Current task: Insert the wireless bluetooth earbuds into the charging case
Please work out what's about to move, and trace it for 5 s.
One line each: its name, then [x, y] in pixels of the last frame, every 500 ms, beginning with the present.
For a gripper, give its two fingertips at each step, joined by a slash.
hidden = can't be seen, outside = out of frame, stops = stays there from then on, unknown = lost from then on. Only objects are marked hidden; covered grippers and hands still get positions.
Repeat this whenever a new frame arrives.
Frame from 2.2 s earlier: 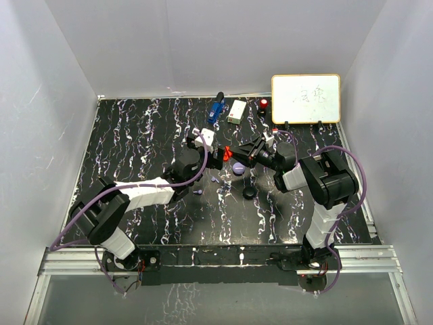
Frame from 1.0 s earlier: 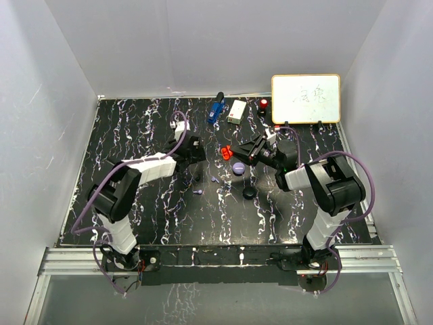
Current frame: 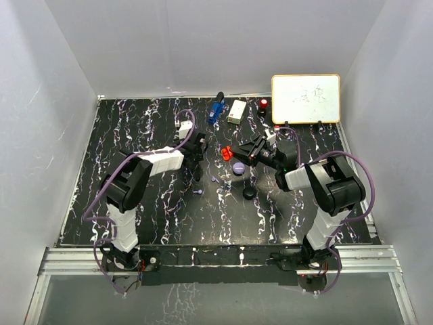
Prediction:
robot's left gripper: [189, 157]/[197, 155] [190, 157]/[197, 156] [192, 157]/[196, 156] [191, 158]/[196, 157] [192, 158]/[194, 158] [190, 159]/[192, 158] [204, 144]/[206, 145] [217, 144]/[219, 145] [224, 147]/[226, 148] [227, 148]/[228, 150] [225, 153]/[227, 154]

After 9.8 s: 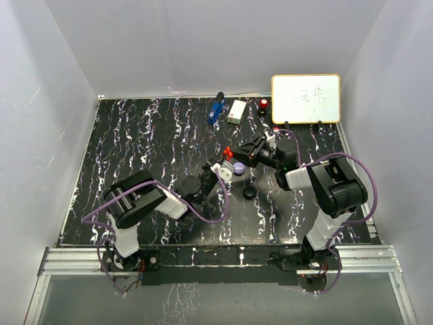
robot's left gripper: [226, 152]/[228, 153] [226, 152]/[228, 153] [224, 151]/[228, 154] [220, 148]/[230, 155] [210, 135]/[227, 144] [204, 138]/[224, 145] [197, 138]/[219, 146] [199, 142]/[221, 152] [200, 142]/[221, 152] [202, 141]/[223, 151] [205, 142]/[225, 153]

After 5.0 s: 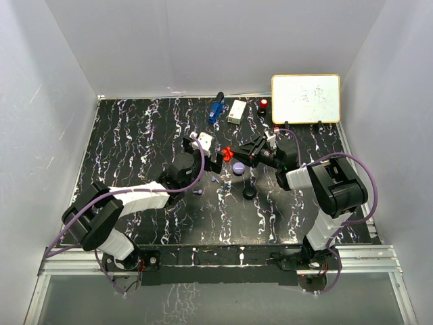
red charging case: [227, 154] [227, 154] [227, 154] [227, 154] [228, 152] [228, 149] [229, 146] [229, 144] stops
red earbud: [225, 152] [225, 152] [225, 152] [225, 152] [225, 150] [225, 147] [226, 144] [227, 142] [227, 142] [227, 143] hidden
robot's left gripper: [205, 142]/[225, 153] [198, 138]/[220, 146] [198, 140]/[220, 148] [203, 141]/[224, 151] [196, 141]/[218, 149] [193, 156]/[214, 160] [207, 150]/[227, 159] [216, 149]/[235, 160] [215, 141]/[235, 151] [207, 139]/[228, 148] [180, 142]/[204, 145]
robot's right gripper: [231, 150]/[231, 152] [231, 150]/[231, 152] [231, 150]/[231, 152] [231, 150]/[231, 152] [231, 150]/[231, 152] [232, 146]/[232, 147] [233, 143]/[233, 145] stops

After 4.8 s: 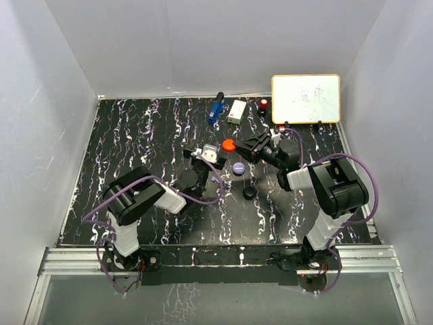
red charging case: [229, 145] [225, 135] [214, 139] [212, 142] [212, 142] hidden [212, 142] [212, 142] hidden hidden hidden
purple charging case: [238, 169] [238, 169] [238, 169] [238, 169] [238, 169] [238, 169] [240, 166] hidden hidden hidden [222, 156]
robot's left gripper: [198, 139]/[221, 146] [165, 142]/[189, 141] [176, 158]/[198, 158] [181, 163]/[203, 164] [197, 157]/[218, 161] [224, 157]/[241, 164] [231, 165]/[247, 173] [230, 164]/[246, 172] [232, 164]/[244, 170] [231, 167]/[239, 172] [220, 154]/[227, 160]
robot's right gripper: [233, 144]/[233, 146] [229, 130]/[230, 132] [215, 137]/[217, 139] [212, 136]/[217, 140] [230, 137]/[239, 143] [263, 126]/[275, 136] [268, 125]/[279, 136] [270, 126]/[280, 137] [270, 126]/[280, 136] [268, 129]/[277, 138] [259, 142]/[266, 148]

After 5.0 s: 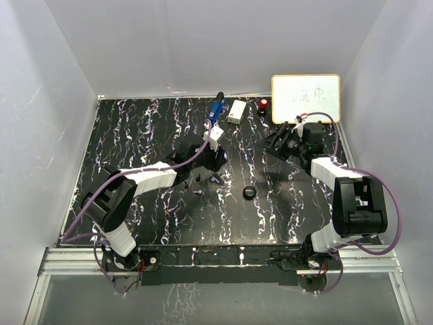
purple charging case: [223, 156] [229, 161] [231, 161] [231, 160] [231, 160] [230, 159] [230, 158] [230, 156] [229, 154] [229, 150] [232, 150]
robot's left gripper: [220, 155]/[227, 160] [230, 160]/[234, 168] [230, 158]/[234, 166] [230, 157]/[235, 165] [230, 157]/[234, 165] [229, 156]/[234, 164] [207, 144]/[222, 158] [206, 144]/[222, 155] [210, 143]/[226, 153] [210, 145]/[226, 155] [192, 150]/[211, 153]
robot's right gripper: [258, 143]/[265, 149] [242, 148]/[245, 151] [233, 154]/[236, 156] [232, 156]/[234, 158] [232, 156]/[233, 157] [231, 156]/[232, 157] [234, 152]/[235, 153] [233, 150]/[234, 151] [233, 149]/[234, 151] [232, 145]/[232, 146] [235, 145]/[236, 147]

